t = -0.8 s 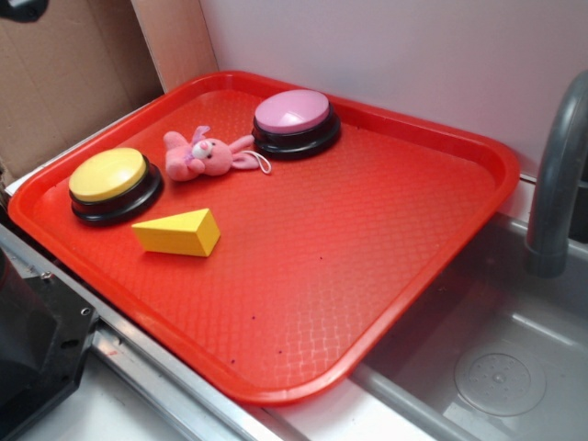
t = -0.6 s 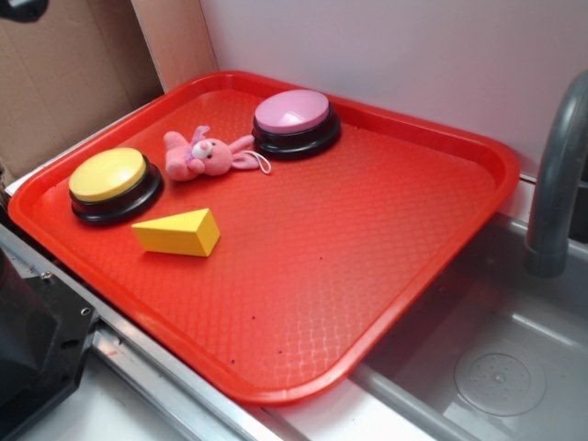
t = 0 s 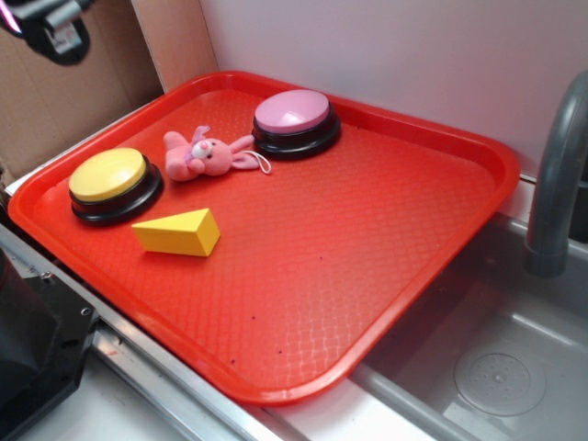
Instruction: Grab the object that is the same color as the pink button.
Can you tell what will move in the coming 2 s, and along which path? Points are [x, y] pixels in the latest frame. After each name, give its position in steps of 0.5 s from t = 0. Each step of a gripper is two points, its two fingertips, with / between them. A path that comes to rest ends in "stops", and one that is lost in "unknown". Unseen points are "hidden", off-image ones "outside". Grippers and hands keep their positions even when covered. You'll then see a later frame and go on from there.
pink plush bunny: [208, 155] [208, 155] [208, 155] [205, 148] [196, 137]
robot's right gripper: [40, 38]/[78, 57] [132, 83]/[164, 112] [172, 122]/[202, 155] [187, 148]/[214, 183] [186, 152]/[208, 175]

